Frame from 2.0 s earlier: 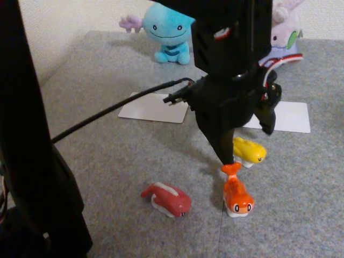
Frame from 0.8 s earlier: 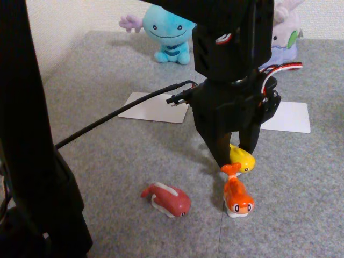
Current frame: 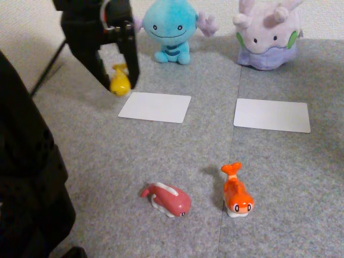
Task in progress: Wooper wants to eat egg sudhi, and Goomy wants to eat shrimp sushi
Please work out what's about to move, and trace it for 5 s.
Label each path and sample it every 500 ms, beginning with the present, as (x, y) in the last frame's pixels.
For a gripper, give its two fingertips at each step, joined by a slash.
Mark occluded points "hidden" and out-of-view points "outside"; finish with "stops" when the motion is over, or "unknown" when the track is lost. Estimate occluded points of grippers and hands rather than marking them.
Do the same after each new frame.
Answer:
yellow fish sushi toy: (120, 82) (123, 74) (144, 87) (152, 96) (155, 98) stops
orange fish sushi toy: (237, 192) (237, 192) (237, 192) (237, 192) (237, 192) (237, 192) (237, 192) (237, 192) (237, 192) (237, 192) (226, 193)
gripper: (123, 94)/(124, 93) (116, 81)/(117, 81) (142, 90)/(143, 90) (149, 105)/(154, 105) (146, 92)/(179, 92) (124, 44)/(167, 38) (180, 115)/(232, 112) (206, 168)/(260, 163) (212, 204)/(262, 200) (211, 214)/(242, 213) (210, 213)/(212, 213)

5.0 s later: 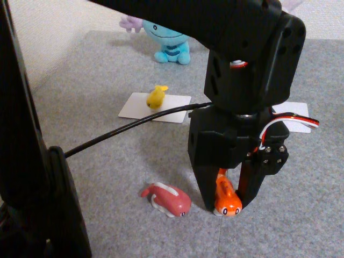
orange fish sushi toy: (226, 193) (228, 134) (231, 75) (238, 47) (252, 66) (265, 85) (270, 97) (272, 101) stops
gripper: (210, 213)/(212, 213) (204, 200)/(205, 200) (218, 111)/(219, 111) (237, 58)/(238, 57) (252, 72)/(254, 72) (258, 97)/(259, 97) (263, 114)/(264, 113) (263, 114)/(286, 112) (226, 75)/(259, 71) (193, 17)/(229, 11) (148, 10)/(184, 5)

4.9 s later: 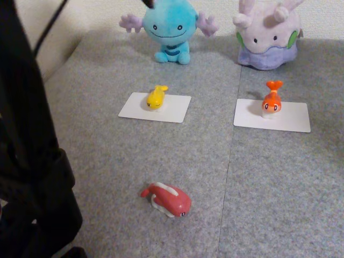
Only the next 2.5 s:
gripper: (161, 14)/(197, 9) outside (82, 12)/(122, 5) (101, 64)/(135, 63) (103, 88)/(137, 87) (77, 87)/(112, 86)

